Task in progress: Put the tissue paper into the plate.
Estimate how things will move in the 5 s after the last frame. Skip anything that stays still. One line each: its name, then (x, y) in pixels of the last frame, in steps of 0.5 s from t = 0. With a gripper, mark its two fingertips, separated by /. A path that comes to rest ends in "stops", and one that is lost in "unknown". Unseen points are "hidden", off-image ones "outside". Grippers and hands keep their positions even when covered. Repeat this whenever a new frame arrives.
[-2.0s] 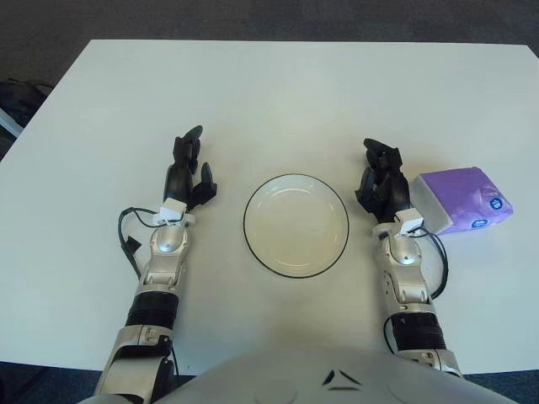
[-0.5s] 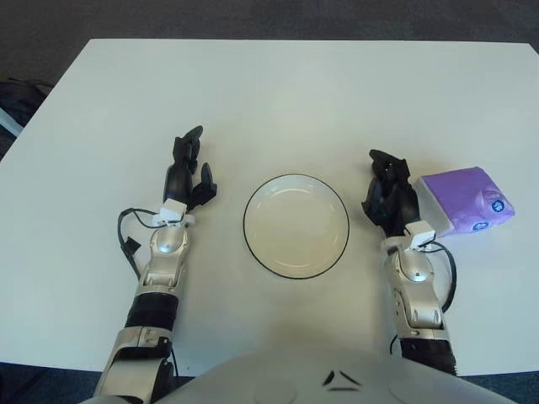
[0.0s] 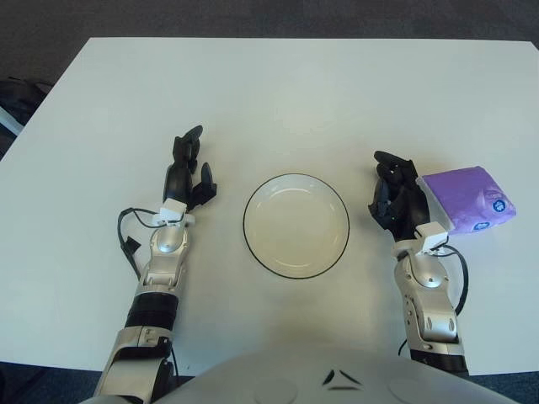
right gripper: (381, 180)/(376, 153) (408, 162)/(407, 129) (433, 114)/(436, 72) (442, 132)/(436, 77) (450, 151)/(436, 82) (459, 169)/(437, 89) (470, 185)/(442, 105) (481, 201)/(448, 121) (480, 204)/(448, 128) (469, 203)/(444, 131) (463, 202)/(443, 140)

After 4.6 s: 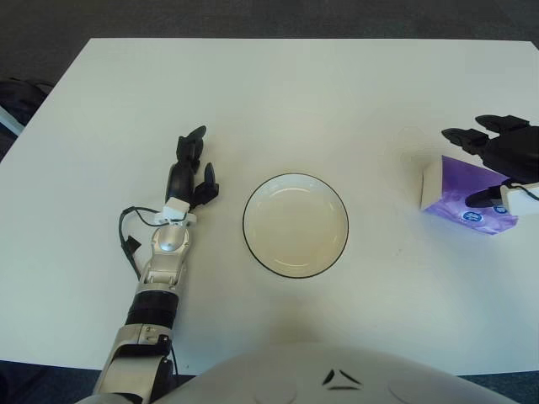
purple tissue pack: (469, 195) (469, 194) (468, 193) (469, 193) (476, 197) (477, 199) (471, 194) (467, 191) (464, 191) (456, 183) (431, 158)
right gripper: (467, 202)/(443, 132) (462, 202)/(443, 142) (458, 202)/(444, 150) (457, 200)/(446, 150) (463, 205)/(456, 154) (463, 205)/(459, 156) (456, 198)/(461, 157) (451, 193)/(463, 153) (450, 195)/(457, 154) (441, 190)/(443, 149) (418, 170)/(417, 129)

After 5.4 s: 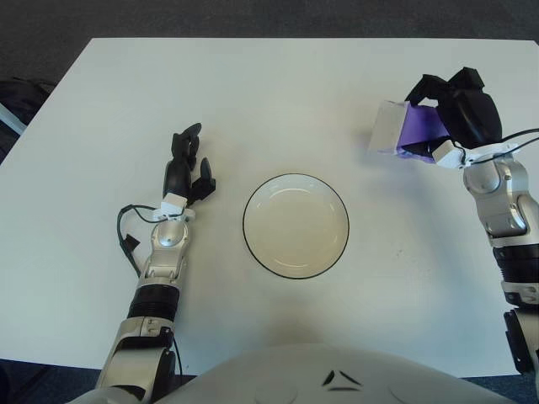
purple tissue pack: (411, 133) (393, 113) (371, 115) (348, 132) (324, 149) (308, 165) (302, 182) (298, 195) (295, 199) (293, 206) (288, 221)
left gripper: (205, 159)/(200, 125) (205, 158)/(200, 124) (205, 158)/(201, 124) (205, 158)/(201, 123) (206, 158)/(201, 123) (206, 156)/(201, 122) (205, 154)/(200, 119) (204, 151)/(200, 117) stops
right gripper: (403, 147)/(408, 102) (385, 131)/(392, 80) (368, 136)/(372, 84) (352, 154)/(346, 100) (335, 172)/(320, 116) (324, 189)/(302, 132) (321, 204)/(295, 148) (319, 215)/(289, 162) (317, 219)/(285, 166) (313, 219)/(276, 162) (311, 214)/(267, 141)

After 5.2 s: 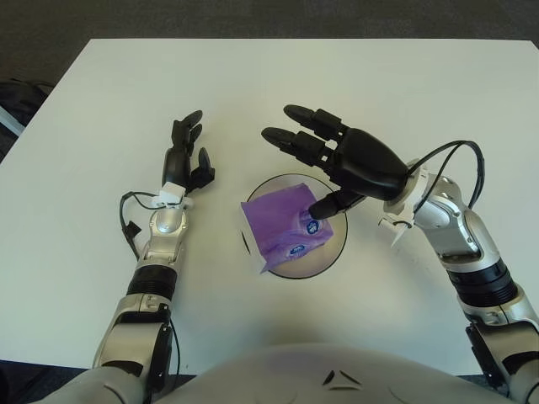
left gripper: (203, 149)/(200, 112) (202, 149)/(201, 112) (202, 149)/(200, 112) (202, 150)/(199, 112) (203, 152)/(199, 115) (203, 155)/(199, 119) stops
right gripper: (310, 211)/(263, 133) (314, 206)/(269, 128) (327, 170)/(301, 89) (340, 133)/(340, 55) (360, 124)/(374, 68) (373, 140)/(378, 100) (377, 154)/(377, 122) (381, 158)/(379, 128) stops

